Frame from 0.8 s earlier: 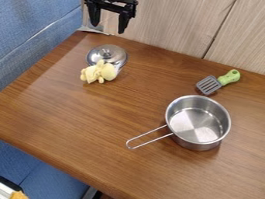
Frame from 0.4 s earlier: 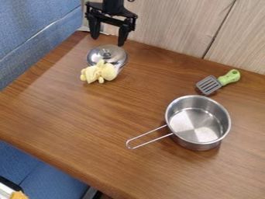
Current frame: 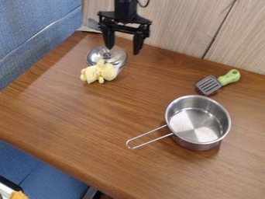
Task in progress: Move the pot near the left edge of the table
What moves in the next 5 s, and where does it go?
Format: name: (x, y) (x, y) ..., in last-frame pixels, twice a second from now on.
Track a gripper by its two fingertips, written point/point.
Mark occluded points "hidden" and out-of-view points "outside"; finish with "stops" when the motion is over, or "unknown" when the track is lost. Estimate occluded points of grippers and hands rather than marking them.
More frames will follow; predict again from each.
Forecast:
steel pot with wire handle: (196, 123) (196, 123) (196, 123) (196, 123) (195, 120) (170, 111) (131, 97) (92, 87) (53, 94) (55, 97) (56, 98)
black robot gripper: (110, 49)/(135, 54) (127, 67)/(152, 77) (145, 84)/(167, 98) (161, 101)/(181, 116) (168, 107)/(177, 115) (147, 101)/(151, 105) (109, 88)/(114, 93) (71, 79)/(76, 84) (31, 86)/(36, 91) (35, 93)/(40, 98) (26, 90)/(44, 100)

